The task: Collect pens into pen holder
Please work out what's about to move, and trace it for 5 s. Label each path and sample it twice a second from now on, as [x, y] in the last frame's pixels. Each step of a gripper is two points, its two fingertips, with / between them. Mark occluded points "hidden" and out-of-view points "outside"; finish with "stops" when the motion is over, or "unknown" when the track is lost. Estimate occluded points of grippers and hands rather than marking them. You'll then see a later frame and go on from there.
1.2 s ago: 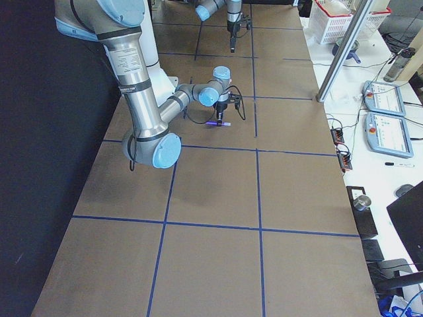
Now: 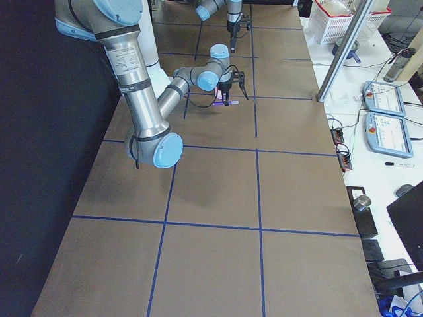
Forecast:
purple pen: [225, 103] [227, 92] [228, 81] [229, 73] [228, 74] [225, 80] [223, 85] stops
robot's left gripper: [233, 46]/[232, 54] [233, 47]/[232, 55] [233, 47]/[232, 55] [232, 48]/[232, 56] [232, 48]/[231, 56] [232, 48]/[231, 56] [232, 47]/[231, 55] [235, 45]/[233, 53] [243, 31]/[240, 39] [249, 9]/[245, 16] outside/[239, 2]
robot's right gripper: [227, 103]/[227, 106] [236, 85]/[235, 88] [232, 75]/[232, 78] [230, 73]/[230, 75] [231, 72]/[230, 75] [230, 67]/[228, 77] [230, 68]/[229, 80] [234, 78]/[233, 89] [244, 96]/[247, 109] [248, 134]/[256, 149] [227, 181]/[236, 201]

